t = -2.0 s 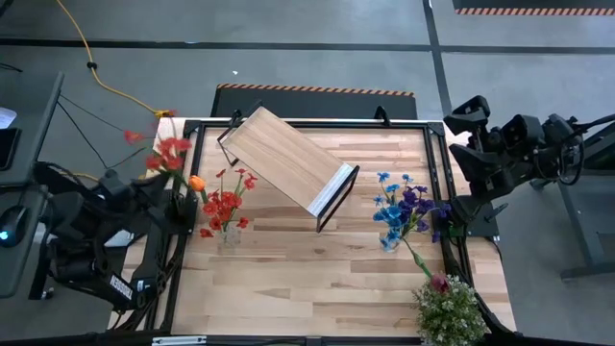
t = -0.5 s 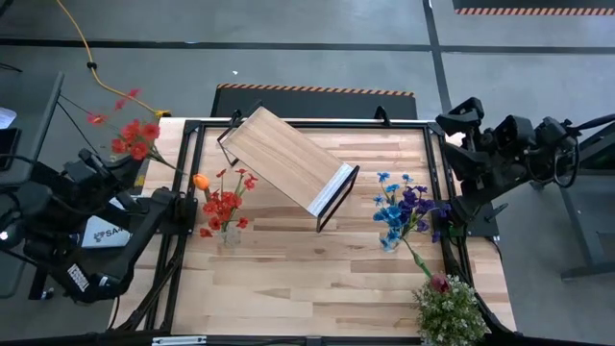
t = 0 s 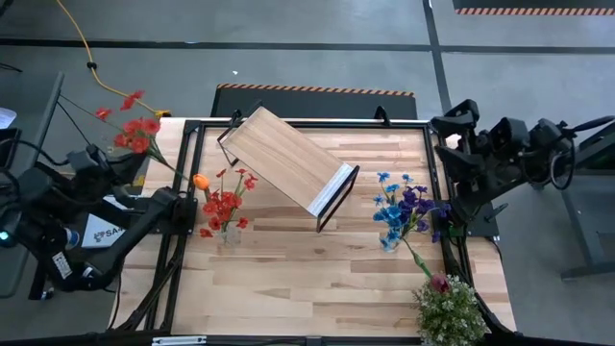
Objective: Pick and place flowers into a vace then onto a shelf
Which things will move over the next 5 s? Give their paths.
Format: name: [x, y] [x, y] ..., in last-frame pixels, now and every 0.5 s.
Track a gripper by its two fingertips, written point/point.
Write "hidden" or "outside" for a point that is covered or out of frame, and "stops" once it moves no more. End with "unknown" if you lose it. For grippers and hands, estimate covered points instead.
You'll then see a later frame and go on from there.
red flower sprig: [141, 138] [150, 153] [166, 171] [177, 180] [175, 181] [182, 180] [188, 180] [195, 178] [200, 181] [202, 185] [200, 186]
robot's left gripper: [146, 150]/[147, 151] [160, 165]/[160, 167] [169, 186]/[169, 188] [180, 193]/[181, 194] [179, 191]/[179, 192] [185, 191]/[186, 192] [190, 190]/[190, 191] [195, 187]/[195, 188] [200, 191]/[200, 192] [201, 196]/[201, 197] [201, 196]/[201, 199]
robot's right gripper: [437, 145]/[432, 119] [430, 145]/[427, 119] [430, 145]/[427, 119] [430, 147]/[426, 120] [428, 148]/[425, 121] [423, 151]/[420, 125] [413, 157]/[411, 130] stops

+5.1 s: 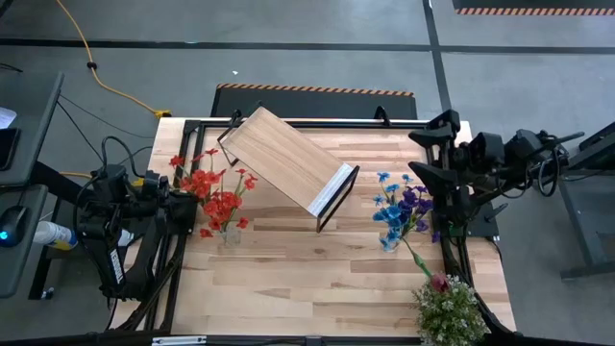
red flower sprig: [200, 186] [207, 195] [213, 204] [212, 207] stops
robot's left gripper: [201, 196]/[201, 199] [201, 196]/[202, 203] [195, 197]/[198, 205] [176, 202]/[181, 216] [167, 213]/[169, 236] [165, 167]/[170, 189] [165, 106]/[171, 130] [109, 92]/[122, 119] [40, 67]/[38, 96] [103, 64]/[98, 88] [128, 85]/[127, 106]
robot's right gripper: [410, 162]/[409, 134] [411, 163]/[409, 135] [411, 163]/[409, 135] [412, 163]/[410, 134] [414, 161]/[411, 133] [416, 159]/[413, 131] [417, 159]/[413, 131] [420, 153]/[418, 125] [420, 149]/[420, 121] [418, 144]/[419, 118] [415, 147]/[416, 120]

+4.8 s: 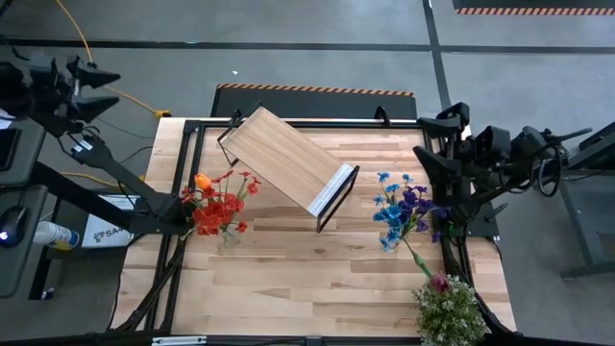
robot's left gripper: [123, 77]/[121, 100] [141, 102]/[141, 121] [160, 126]/[162, 142] [174, 148]/[180, 165] [171, 154]/[179, 169] [145, 134]/[145, 149] [136, 128]/[136, 144] [136, 130]/[136, 147] [132, 142]/[132, 156] [153, 161]/[148, 183] [179, 184]/[176, 205]
robot's right gripper: [416, 146]/[417, 119] [414, 143]/[417, 116] [414, 142]/[417, 116] [411, 140]/[415, 115] [411, 141]/[414, 117] [410, 142]/[413, 117] [395, 142]/[401, 119] [396, 142]/[401, 119] [395, 142]/[401, 119] [395, 142]/[401, 119] [390, 143]/[396, 121]

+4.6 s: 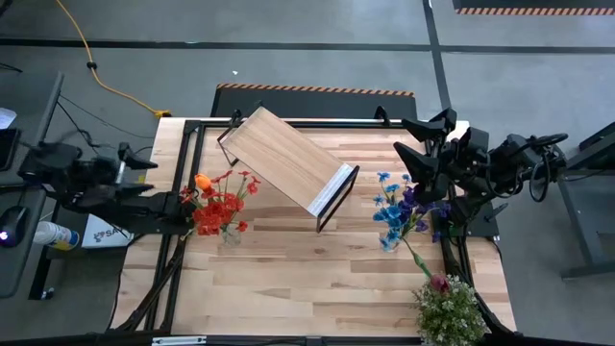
robot's left gripper: [158, 165]/[153, 186] [180, 187]/[178, 207] [190, 196]/[185, 217] [199, 205]/[189, 227] [194, 204]/[184, 226] [196, 198]/[191, 216] [205, 209]/[203, 225] [203, 216]/[199, 231] [206, 218]/[204, 233] [205, 221]/[209, 230] [184, 218]/[189, 226]
robot's right gripper: [395, 142]/[401, 119] [390, 143]/[396, 121] [388, 142]/[394, 121] [378, 141]/[386, 122] [378, 134]/[386, 116] [378, 134]/[386, 116] [372, 139]/[380, 120] [368, 146]/[376, 126] [367, 147]/[376, 126] stops

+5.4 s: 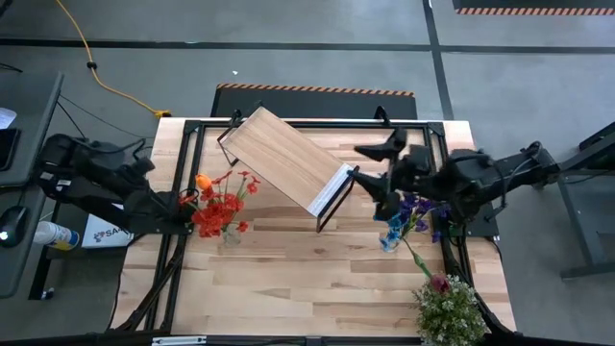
robot's left gripper: [166, 207]/[169, 214] [162, 204]/[164, 211] [160, 211]/[160, 216] [178, 220]/[171, 225] [192, 208]/[180, 216] [206, 248]/[187, 265] [213, 283]/[206, 308] [213, 315]/[216, 339] [201, 294]/[217, 312] [199, 276]/[219, 290] [203, 260]/[225, 272]
robot's right gripper: [350, 169]/[355, 146] [323, 193]/[322, 172] [332, 218]/[330, 194] [333, 219]/[331, 195] [332, 218]/[331, 193] [335, 215]/[333, 190] [356, 213]/[351, 187] [369, 228]/[358, 201] [379, 222]/[368, 195] [385, 222]/[373, 194] [392, 218]/[379, 190]

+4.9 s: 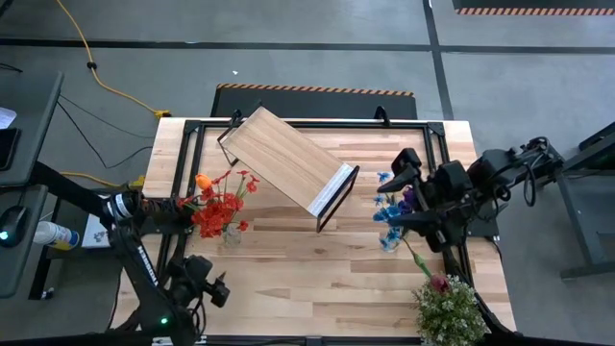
red flower sprig: [229, 205] [229, 205] [229, 205] [229, 205] [229, 205] [229, 205] [229, 205] [229, 201] [229, 197] [239, 208] [242, 209]
orange tulip: [210, 199] [210, 199] [210, 199] [210, 199] [210, 199] [210, 199] [210, 199] [210, 195] [210, 192] [223, 195] [224, 193]
robot's left gripper: [205, 263]/[226, 274] [205, 258]/[226, 269] [210, 246]/[232, 254] [211, 239]/[232, 248] [216, 232]/[236, 242] [217, 228]/[237, 237] [218, 223]/[238, 232] [217, 218]/[238, 228] [218, 211]/[238, 221] [226, 211]/[237, 216] [230, 210]/[241, 217]
robot's right gripper: [391, 219]/[378, 191] [397, 214]/[384, 187] [398, 213]/[385, 185] [396, 208]/[384, 181] [394, 204]/[383, 177] [394, 204]/[384, 177] [392, 201]/[383, 174] [391, 200]/[382, 173] stops

